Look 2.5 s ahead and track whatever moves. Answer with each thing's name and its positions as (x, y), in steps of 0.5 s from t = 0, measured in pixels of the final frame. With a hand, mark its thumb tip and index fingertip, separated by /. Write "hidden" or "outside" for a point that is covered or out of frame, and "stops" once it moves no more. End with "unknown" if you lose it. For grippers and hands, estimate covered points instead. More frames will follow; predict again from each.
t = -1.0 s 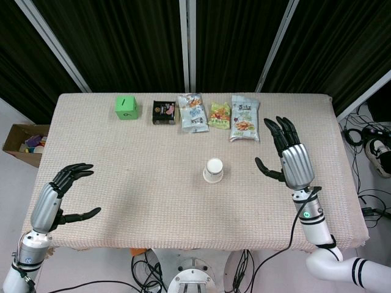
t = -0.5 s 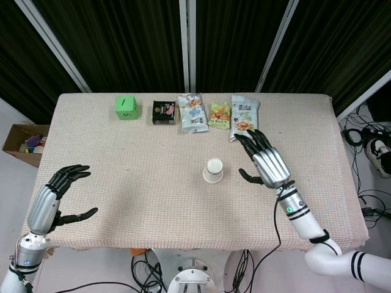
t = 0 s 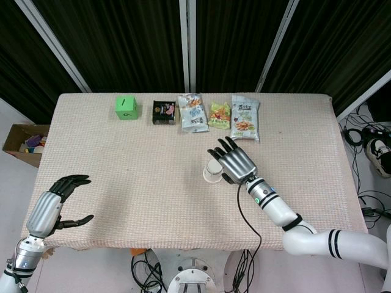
white paper cup: (213, 170) (213, 170) (212, 169) (211, 164) (239, 150) (236, 168)
right robot hand: (222, 174)/(208, 150) (218, 174)/(204, 154) (215, 173)/(205, 157) (216, 170)/(205, 154) (247, 156)/(239, 137) (243, 172)/(235, 155)

